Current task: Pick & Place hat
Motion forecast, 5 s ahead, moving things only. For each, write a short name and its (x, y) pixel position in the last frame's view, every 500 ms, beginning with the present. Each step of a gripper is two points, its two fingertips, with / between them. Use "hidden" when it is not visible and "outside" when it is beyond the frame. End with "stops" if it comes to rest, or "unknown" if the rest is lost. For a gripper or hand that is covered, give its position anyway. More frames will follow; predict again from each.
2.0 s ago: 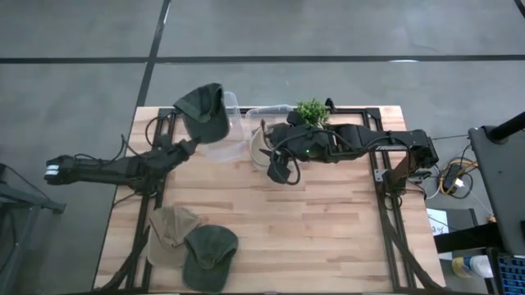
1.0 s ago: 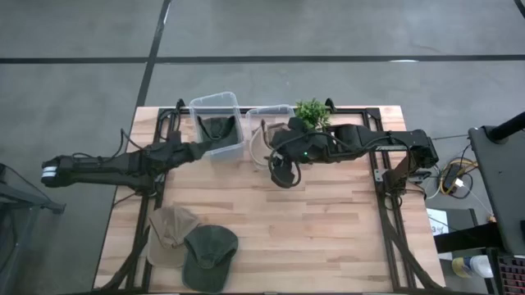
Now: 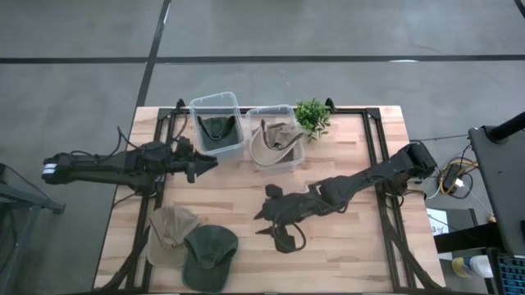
dark green cap: (209, 258) (209, 258) (209, 258) (209, 258) (209, 258) (210, 258) (219, 250) (231, 226) (228, 192) (215, 151) (203, 111)
robot's left gripper: (215, 157)/(216, 161) (214, 188)/(215, 191) (212, 224)/(215, 228) (207, 256)/(211, 261) (180, 267)/(187, 273) (187, 267)/(194, 272) (198, 261)/(199, 262) (211, 238)/(211, 238) (211, 205)/(211, 205) (201, 156)/(201, 156) (187, 126)/(187, 126)
robot's right gripper: (257, 234)/(255, 221) (265, 231)/(263, 219) (269, 229)/(267, 217) stops

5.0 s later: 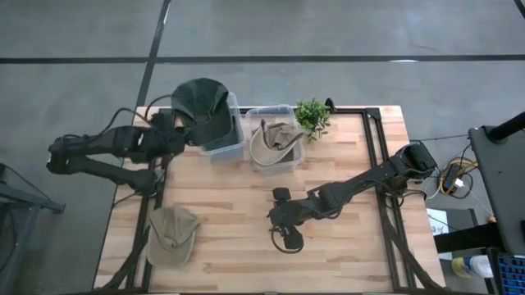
dark green cap: (203, 111) (212, 116) (214, 123) stops
tan cap: (172, 236) (172, 236) (172, 236) (172, 236) (172, 236) (172, 236) (172, 236) (173, 236) (173, 236) (190, 233) (221, 223)
robot's left gripper: (187, 126)/(187, 126) (196, 125)/(197, 124) (198, 122)/(202, 122) (205, 136)/(211, 137) (215, 169)/(220, 173) (207, 213)/(211, 217) (196, 226)/(201, 230) (197, 229)/(202, 233) (197, 226)/(201, 229) (217, 229)/(217, 230) (259, 216)/(259, 216)
robot's right gripper: (270, 231)/(267, 219) (270, 231)/(267, 219) (271, 231)/(269, 219) (271, 231)/(269, 219) (271, 234)/(269, 223) (272, 235)/(269, 223) (274, 235)/(272, 223) (276, 235)/(273, 224) (275, 235)/(273, 224) (277, 238)/(274, 227) (283, 249)/(280, 238)

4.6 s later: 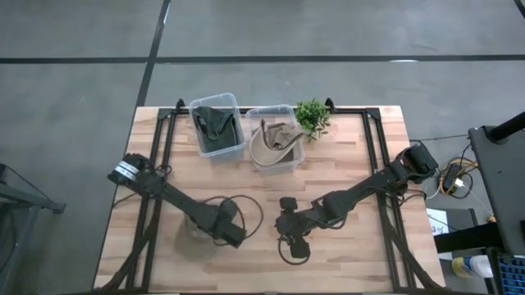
tan cap: (199, 232) (227, 221) (241, 217) stops
robot's left gripper: (227, 228)/(228, 228) (263, 213)/(263, 213) (269, 210)/(273, 213) (270, 207)/(276, 213) (260, 209)/(261, 221) (231, 229)/(227, 243) (221, 222)/(215, 235) stops
robot's right gripper: (277, 240)/(275, 228) (284, 251)/(281, 240) (285, 255)/(282, 243) (284, 255)/(283, 243) (272, 251)/(273, 240) (258, 252)/(261, 243) (259, 245)/(264, 241) (256, 233)/(261, 232) (260, 234)/(265, 233) (255, 227)/(260, 225) (255, 229)/(258, 228)

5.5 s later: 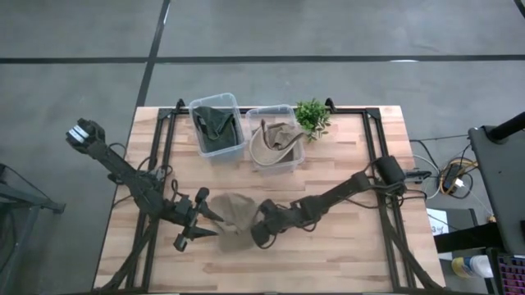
tan cap: (234, 221) (242, 220) (264, 181) (278, 130) (279, 121) (271, 133) (270, 136) stops
beige cap: (274, 144) (274, 144) (274, 144) (274, 144) (275, 145) (273, 149) (272, 151) (275, 154) stops
clear plastic bin: (275, 139) (275, 139) (275, 139) (275, 139) (275, 140) (273, 143) (272, 145) (274, 149) stops
robot's right gripper: (252, 232)/(252, 231) (265, 228)/(266, 228) (282, 195)/(282, 195) (302, 131)/(302, 131) (288, 136)/(289, 136) (288, 143)/(289, 142) (283, 145)/(285, 144) (279, 142)/(288, 136) (282, 151)/(291, 143) (284, 151)/(292, 143) (291, 139)/(291, 139)

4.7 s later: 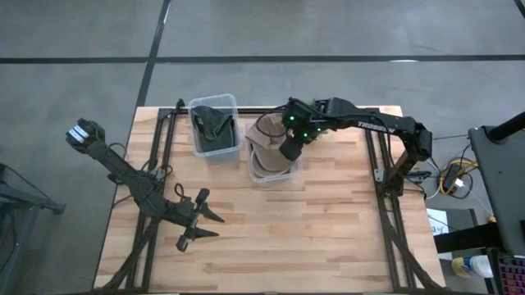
tan cap: (272, 143) (272, 142) (271, 149) (269, 152) (274, 152) (278, 153) stops
robot's right gripper: (287, 148)/(291, 143) (289, 137)/(289, 137) (287, 148)/(287, 148) (287, 151)/(290, 148) (291, 151)/(301, 140) (299, 149)/(303, 144) (299, 146)/(299, 145) (298, 146)/(298, 146) (326, 149)/(326, 149) (327, 160)/(327, 160) (328, 175)/(328, 175)

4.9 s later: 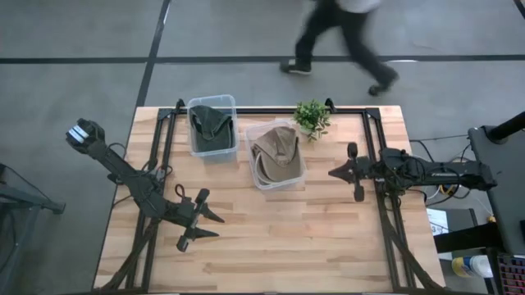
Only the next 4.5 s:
robot's left gripper: (223, 222)/(219, 234) (226, 212)/(222, 225) (234, 197)/(229, 208) (212, 189)/(207, 199) stops

